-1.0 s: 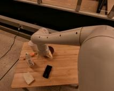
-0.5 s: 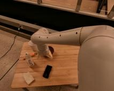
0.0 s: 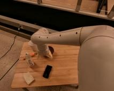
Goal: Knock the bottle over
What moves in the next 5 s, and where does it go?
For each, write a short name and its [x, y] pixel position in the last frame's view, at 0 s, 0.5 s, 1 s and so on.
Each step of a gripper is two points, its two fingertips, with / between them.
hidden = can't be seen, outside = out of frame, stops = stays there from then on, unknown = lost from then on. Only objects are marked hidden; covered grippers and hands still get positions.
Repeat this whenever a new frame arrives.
small clear bottle with white label: [30, 60] [30, 60] [30, 60] [30, 60] [30, 60] [30, 60] [30, 60] [25, 63] [12, 70] [3, 75] hidden
robot's right gripper: [39, 60]/[52, 59] [39, 60]/[52, 59] [39, 60]/[52, 59] [40, 58]/[53, 57] [44, 57]/[51, 56] [46, 53]/[47, 52] [44, 52]/[45, 51] [37, 58]/[38, 57] [18, 64]/[18, 64] [18, 53]/[19, 52] [25, 53]/[26, 53]

